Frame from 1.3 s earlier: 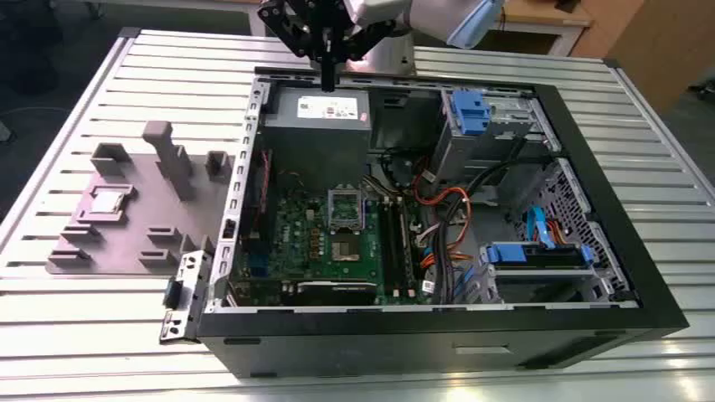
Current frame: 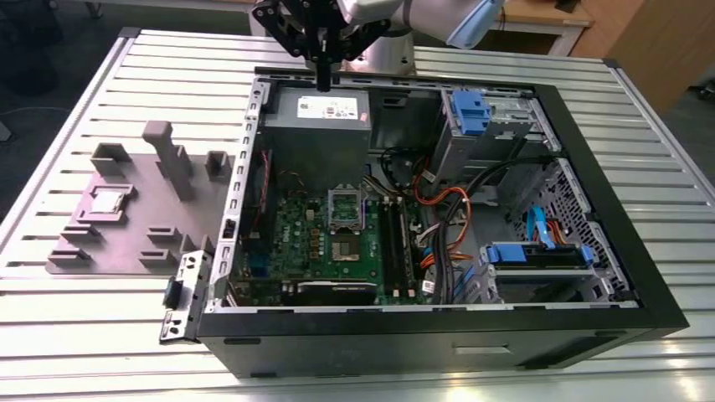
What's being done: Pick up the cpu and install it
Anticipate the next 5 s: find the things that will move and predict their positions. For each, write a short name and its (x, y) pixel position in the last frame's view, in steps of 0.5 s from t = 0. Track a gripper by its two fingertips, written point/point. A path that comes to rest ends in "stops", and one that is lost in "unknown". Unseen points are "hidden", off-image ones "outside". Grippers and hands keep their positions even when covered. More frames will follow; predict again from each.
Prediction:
gripper: (326, 89)/(326, 89) (325, 89)/(324, 89) (322, 89)/(322, 89) (319, 89)/(319, 89) (318, 89)/(317, 89) (316, 89)/(315, 89) (314, 89)/(313, 89) (311, 89)/(311, 89) (309, 89)/(309, 89) stops

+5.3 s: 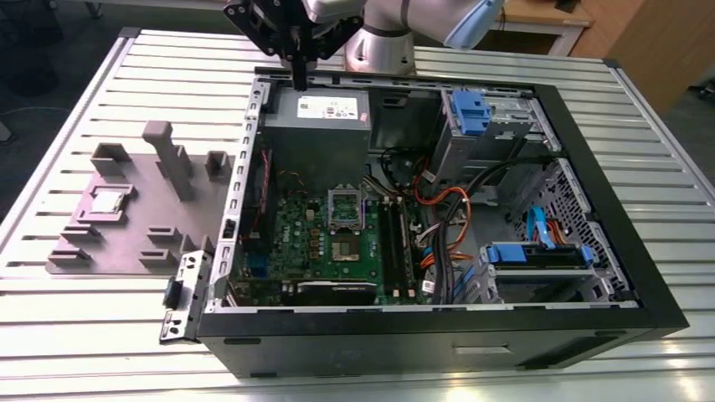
gripper: (303, 89)/(303, 89) (302, 89)/(301, 89) (300, 89)/(300, 89) (299, 89)/(299, 89) (298, 89)/(297, 89) (297, 89)/(296, 89) (295, 89)/(295, 89) (294, 89)/(293, 89) stops

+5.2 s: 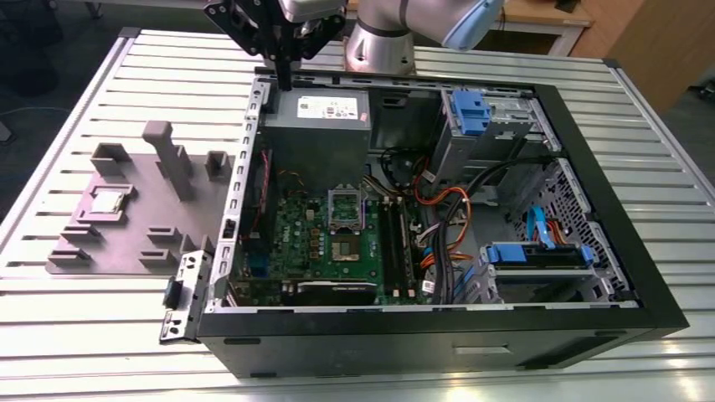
gripper: (288, 89)/(288, 89) (287, 89)/(286, 89) (286, 89)/(285, 89) (285, 89)/(284, 89) (284, 89)/(283, 89) (278, 89)/(278, 89) (277, 89)/(277, 89) stops

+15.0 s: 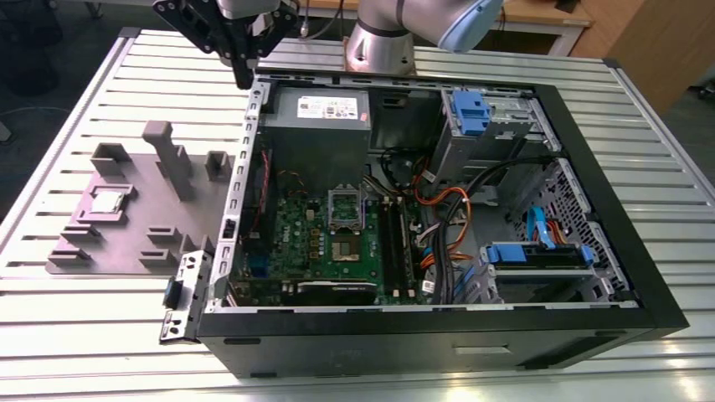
gripper: (249, 88)/(248, 88) (247, 88)/(247, 88) (246, 88)/(246, 88) (245, 88)/(244, 88) (244, 88)/(243, 88) (243, 88)/(242, 88) (241, 88)/(241, 88) (240, 88)/(239, 88) (238, 88)/(237, 88) (235, 88)/(234, 88) (232, 88)/(231, 88)

